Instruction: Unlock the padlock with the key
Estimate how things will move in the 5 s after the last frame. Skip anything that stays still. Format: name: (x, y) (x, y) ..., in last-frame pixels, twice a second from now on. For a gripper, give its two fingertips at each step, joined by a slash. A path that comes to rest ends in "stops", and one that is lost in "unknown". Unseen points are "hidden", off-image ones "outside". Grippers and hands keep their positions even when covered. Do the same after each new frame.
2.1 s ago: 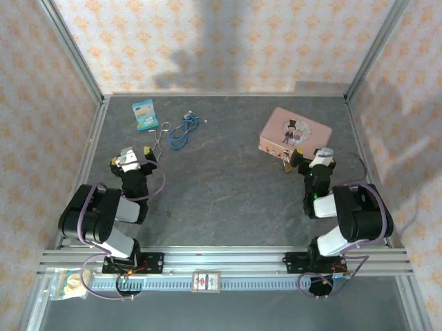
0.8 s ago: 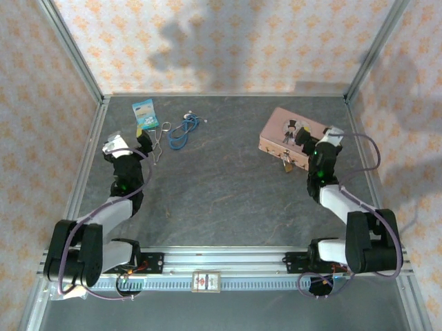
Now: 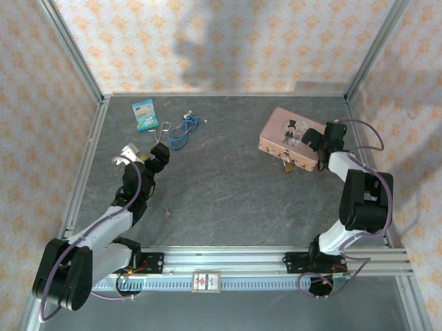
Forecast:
pink tin case: (295, 139) (268, 139) (239, 143) (235, 145) stops
brass padlock: (287, 165) (273, 164) (250, 169) (247, 170) (247, 170) (247, 170) (247, 170) (247, 170) hidden (247, 170) (247, 170)
small metal key: (168, 214) (168, 214) (168, 214) (168, 214) (168, 214) hidden hidden hidden (198, 210) hidden hidden
robot's left gripper: (145, 156)/(161, 144) (132, 156)/(148, 142) (133, 163)/(149, 149) (146, 182)/(161, 172) (162, 207)/(172, 202) (164, 212)/(169, 209) (184, 207)/(184, 207) (196, 204)/(206, 198) (155, 183)/(168, 171) (140, 182)/(149, 168) (144, 182)/(152, 169)
robot's right gripper: (309, 137)/(328, 149) (285, 135)/(299, 139) (253, 137)/(267, 137) (255, 132)/(276, 136) (250, 149)/(270, 154) (251, 149)/(271, 154) (251, 148)/(272, 153) (244, 158)/(263, 161) (204, 191)/(218, 184) (193, 210)/(200, 206) (199, 207)/(199, 206)

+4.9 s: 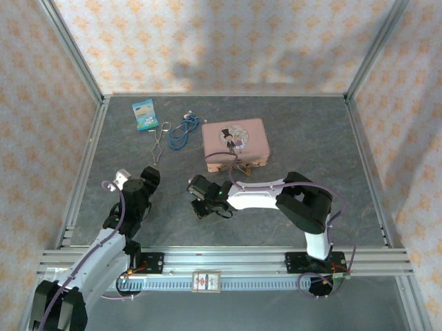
small metal key: hidden hidden hidden hidden hidden hidden (195, 173) hidden (197, 167) (200, 160) (201, 161)
robot's left gripper: (143, 183)/(152, 169) (160, 186)/(166, 173) (183, 183)/(182, 168) (197, 178)/(189, 163) (198, 174)/(191, 162) (193, 168)/(190, 163) (191, 168)/(188, 163) (190, 166)/(190, 166) (194, 151)/(194, 151) (197, 146)/(197, 146) (199, 147)/(199, 147)
robot's right gripper: (199, 208)/(200, 207) (205, 185)/(205, 185) (201, 177)/(201, 177) (192, 172)/(192, 172) (193, 174)/(193, 174) (195, 174)/(195, 174) (195, 171)/(195, 171) (195, 171)/(195, 171) (208, 162)/(216, 161) (209, 159)/(212, 158) (203, 165)/(204, 163)

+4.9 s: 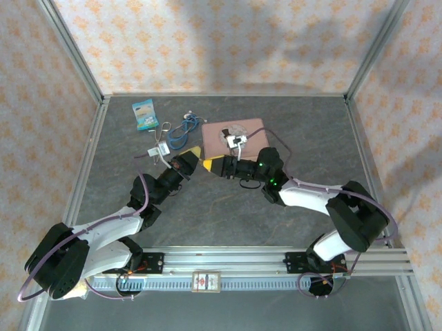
pink tin case: (235, 145) (235, 145) (235, 145) (235, 145) (235, 145) (235, 145) (235, 145) (231, 144) (224, 146) stops
small metal key: (201, 161) (201, 161) (201, 161) (211, 160) (219, 159) (275, 153) (273, 156) (270, 157) (264, 159) stops
robot's left gripper: (199, 147)/(199, 147) (200, 148)/(200, 148) (191, 148)/(195, 149) (186, 151)/(191, 149) (211, 160)/(218, 156) (238, 182)/(249, 177) (243, 174)/(252, 167) (243, 169)/(246, 167) (230, 176)/(235, 175) (219, 179)/(233, 178) (224, 173)/(236, 170)
robot's right gripper: (204, 163)/(206, 161) (202, 165)/(203, 164) (203, 164)/(203, 164) (211, 165)/(211, 165) (232, 157)/(232, 157) (274, 158)/(274, 158) (276, 161)/(276, 161) (273, 161)/(273, 161) (266, 163)/(266, 163) stops

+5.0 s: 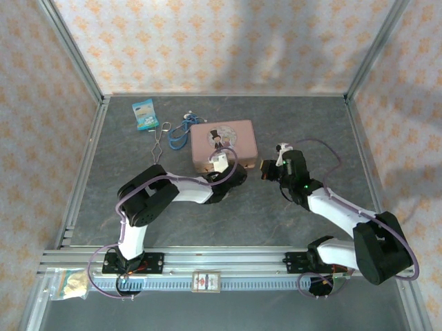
pink tin case: (224, 146) (221, 148) (217, 150) (216, 145) (217, 141) (217, 141) (217, 140) (214, 139) (215, 140) stops
small metal key: (261, 159) (254, 168) (248, 177) (242, 180) (239, 181) (237, 180) stops
robot's left gripper: (224, 173)/(236, 170) (230, 172)/(232, 171) (229, 179)/(231, 178) (231, 172)/(232, 172) (233, 170)/(234, 169) (233, 170)/(234, 169) (233, 171)/(234, 170) (230, 168)/(230, 167) stops
robot's right gripper: (264, 163)/(264, 163) (261, 171)/(261, 171) (250, 181)/(250, 181) (244, 184)/(244, 184) (242, 185)/(242, 185) (240, 184)/(240, 184) (239, 183)/(239, 183) (235, 180)/(235, 180) (235, 176)/(235, 176) (238, 173)/(239, 175) (244, 176)/(247, 179)

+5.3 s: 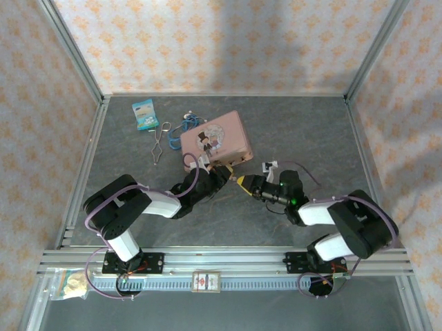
pink tin case: (217, 143) (217, 141) (216, 141) (216, 140) (215, 140) (212, 144) (208, 151) (209, 154) (213, 153) (219, 157) (219, 157)
brass padlock: (226, 167) (226, 166) (224, 166) (223, 166) (221, 165) (219, 164) (217, 162) (218, 167) (221, 174) (224, 184) hidden
small metal key: (233, 178) (234, 176) (233, 174) (232, 173) (230, 172) (228, 169) (227, 167) (226, 173) (228, 180) hidden hidden
robot's left gripper: (230, 170)/(230, 169) (231, 168)/(231, 167) (230, 167)/(231, 166) (229, 169)/(230, 168) (228, 168)/(229, 167) (223, 162)/(224, 162) (223, 161)/(224, 161) (222, 166)/(223, 166) (225, 175)/(226, 174) (222, 186)/(228, 182) (190, 178)/(200, 168)
robot's right gripper: (238, 180)/(241, 183) (236, 177)/(237, 180) (233, 176)/(234, 177) (234, 174)/(234, 175) (233, 174)/(233, 174) (228, 168)/(228, 168) (228, 167)/(228, 167) (229, 164)/(229, 168) (244, 162)/(251, 167) (249, 162)/(258, 165) (230, 167)/(241, 167)

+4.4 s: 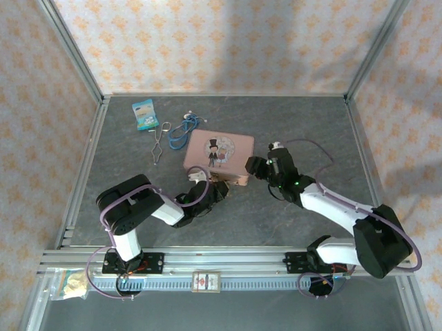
brass padlock: (224, 184) hidden hidden hidden hidden hidden hidden (215, 179) (219, 180) stops
robot's left gripper: (224, 186)/(226, 184) (199, 184)/(209, 175) (167, 169)/(175, 156) (168, 173)/(176, 161) (170, 173)/(178, 161) (168, 170)/(177, 158) (179, 170)/(187, 164) (197, 177)/(203, 172) (197, 173)/(203, 167) (194, 169)/(200, 163) (192, 169)/(198, 163)
robot's right gripper: (249, 162)/(259, 165) (238, 164)/(248, 164) (210, 190)/(220, 187) (220, 191)/(228, 188) (220, 190)/(226, 186) (224, 188)/(224, 188) (222, 185)/(222, 185) (220, 184)/(220, 184) (222, 188)/(227, 184) (223, 185)/(232, 179) (220, 187)/(232, 183)

